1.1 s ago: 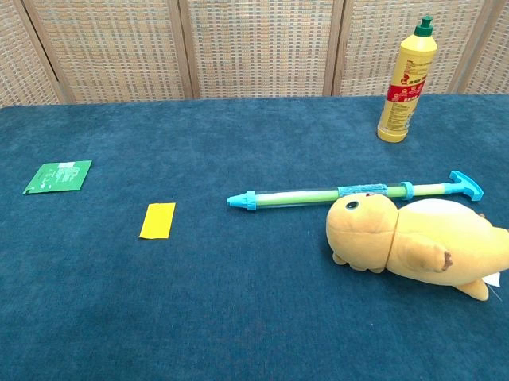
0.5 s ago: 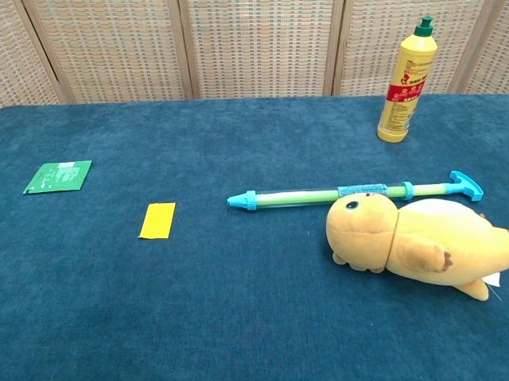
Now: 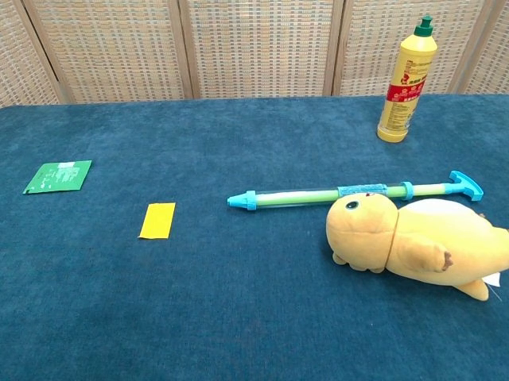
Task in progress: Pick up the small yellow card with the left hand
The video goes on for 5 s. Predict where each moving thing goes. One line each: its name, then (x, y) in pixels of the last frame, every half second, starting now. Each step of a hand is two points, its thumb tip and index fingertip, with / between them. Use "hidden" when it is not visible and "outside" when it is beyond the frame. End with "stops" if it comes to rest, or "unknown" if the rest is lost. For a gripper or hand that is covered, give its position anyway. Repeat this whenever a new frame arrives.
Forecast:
left robot hand: outside (18, 218)/(43, 134) (99, 232)/(130, 154) (137, 238)/(164, 169) (147, 241)/(175, 175) (152, 221)/(180, 180) (150, 213)/(177, 172) (142, 232)/(165, 194) (146, 240)/(164, 211) (150, 235)/(161, 216) (153, 234)/(153, 226)

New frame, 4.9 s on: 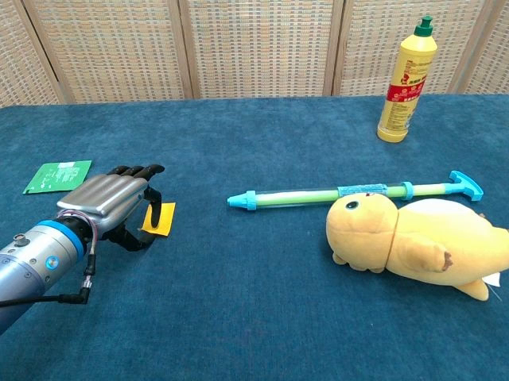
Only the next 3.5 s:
small yellow card: (158, 219) (158, 218) (159, 216) (160, 209) (161, 192) (172, 154) (152, 174) (150, 223)
left robot hand: (153, 234)/(154, 225) (152, 232)/(148, 229) (152, 227)/(150, 223) (154, 209)/(152, 204) (154, 185)/(152, 180) (160, 147)/(156, 141) (129, 167)/(125, 161) (122, 215)/(120, 207)

